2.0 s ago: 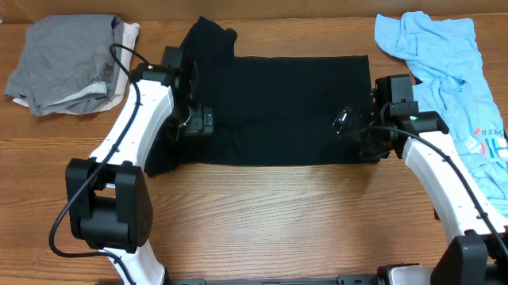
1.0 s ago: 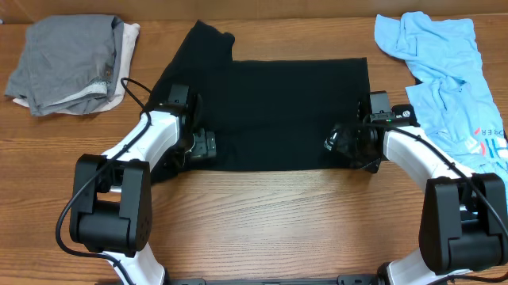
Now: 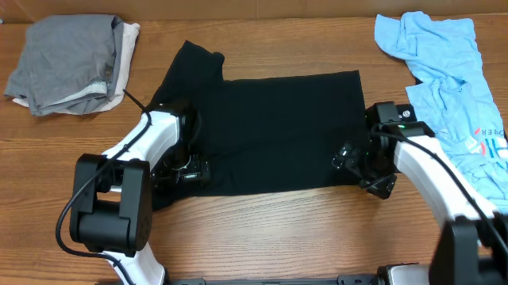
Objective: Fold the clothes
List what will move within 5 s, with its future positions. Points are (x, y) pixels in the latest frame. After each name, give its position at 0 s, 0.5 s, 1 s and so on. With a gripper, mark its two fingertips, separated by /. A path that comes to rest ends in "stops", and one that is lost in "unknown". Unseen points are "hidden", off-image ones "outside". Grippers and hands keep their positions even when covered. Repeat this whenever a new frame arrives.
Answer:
robot's left gripper: (163, 189)/(201, 183) (156, 128)/(198, 123) (172, 35)/(213, 35) (182, 38)/(215, 39) (172, 49)/(201, 48) (172, 50)/(198, 50) (188, 51)/(188, 51) (183, 39)/(183, 39) (191, 41)/(191, 41) (191, 49)/(191, 49) (188, 47)/(188, 47)
robot's right gripper: (337, 168)/(370, 189) (347, 120)/(384, 137) (345, 56)/(384, 67) (338, 69)/(374, 78) (338, 71)/(375, 80) (338, 72)/(375, 81) (339, 70)/(374, 78) (341, 55)/(367, 61) (337, 67)/(359, 72) (352, 71)/(359, 73) (356, 75)/(357, 75)

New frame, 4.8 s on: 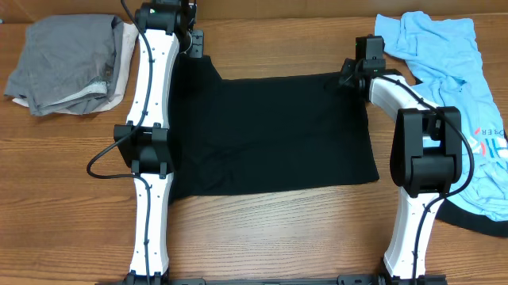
black t-shirt: (256, 132) (256, 132) (256, 132) (256, 134) (256, 142) (255, 151) stops
robot's left gripper: (190, 53)/(190, 53) (185, 42)/(185, 42) (181, 55)/(181, 55) (192, 52)/(192, 52) (180, 95)/(180, 95) (172, 134)/(172, 134) (163, 140)/(163, 140) (152, 164)/(180, 164) (142, 120)/(181, 118) (133, 72)/(177, 69) (134, 73)/(178, 72)
robot's right gripper: (356, 73)/(356, 73) (359, 78)/(359, 78) (363, 81)/(363, 81) (365, 94)/(365, 94) (365, 107)/(365, 107) (371, 122)/(371, 122) (368, 138)/(368, 138) (360, 139)/(380, 146) (353, 135)/(383, 147) (348, 147)/(379, 159) (349, 145)/(375, 153)

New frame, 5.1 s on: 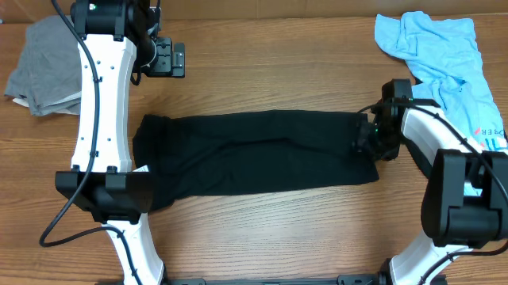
black t-shirt: (254, 154) (265, 156) (282, 152) (257, 154) (254, 154) (254, 154) (254, 154) (253, 154) (253, 150) (243, 140) (255, 142)
robot's left gripper: (134, 73)/(178, 72) (131, 71)/(176, 70) (125, 69)/(171, 69) (125, 68)/(170, 67) (129, 74)/(174, 73) (158, 125)/(196, 122) (179, 157)/(214, 154) (175, 170)/(208, 167) (194, 157)/(195, 157) (186, 130)/(186, 130) (229, 110)/(229, 110)
robot's right gripper: (353, 148)/(371, 154) (376, 153)/(377, 153) (384, 130)/(384, 130) (302, 132)/(302, 132) (273, 139)/(298, 139) (320, 110)/(353, 118) (320, 106)/(355, 115) (320, 106)/(355, 115) (334, 125)/(334, 125) (316, 155)/(316, 155) (312, 159)/(312, 159)

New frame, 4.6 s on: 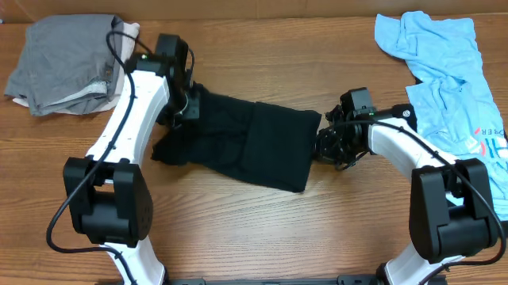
black t-shirt: (240, 138) (259, 143) (278, 148) (280, 146) (277, 142) (260, 126) (242, 111) (233, 99) stops
robot's left gripper: (187, 123)/(187, 123) (243, 113)/(244, 113) (280, 131)/(280, 131) (286, 136)/(315, 162) (281, 125)/(308, 152) (284, 149)/(307, 176) (255, 129)/(276, 158) (216, 112)/(240, 135) (239, 105)/(264, 126) (255, 103)/(277, 118) (256, 106)/(257, 107)
robot's right gripper: (315, 157)/(315, 157) (312, 159)/(312, 159) (391, 95)/(391, 95) (420, 95)/(422, 97) (417, 97)/(422, 101) (415, 101)/(420, 106) (414, 102)/(420, 107) (414, 101)/(420, 106) (416, 102)/(422, 107) stops

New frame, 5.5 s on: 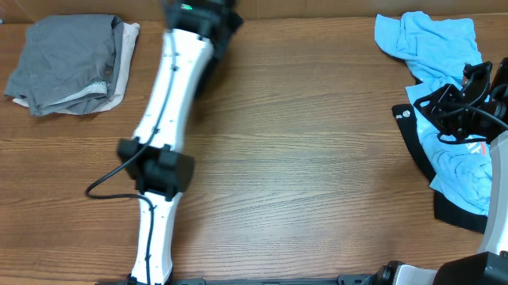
black t-shirt: (198, 51) (97, 24) (11, 42) (29, 52) (55, 56) stops
robot's left gripper: (200, 39)/(200, 39) outside outside (26, 39)/(27, 38) (105, 12)/(142, 11) (131, 1)/outside outside stops
robot's right gripper: (415, 105)/(421, 110) (413, 112)/(419, 117) (412, 116)/(418, 121) (410, 119)/(417, 125) (410, 121)/(416, 126) (430, 111)/(451, 123) (433, 131)/(484, 147) (413, 113)/(467, 113) (352, 152)/(394, 138) (347, 168)/(385, 161) (352, 165)/(391, 158)

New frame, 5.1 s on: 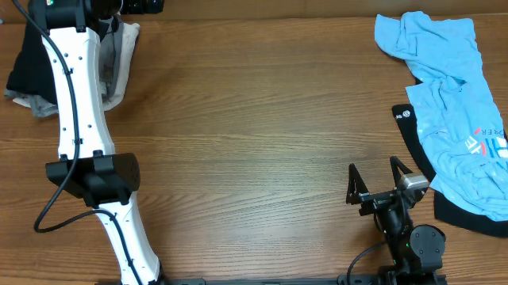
robot's left gripper: outside outside outside (141, 40)/(187, 44) (146, 135)/(191, 142) (140, 140)/(187, 152) (137, 161)/(181, 164) (141, 167)/(183, 169) stops

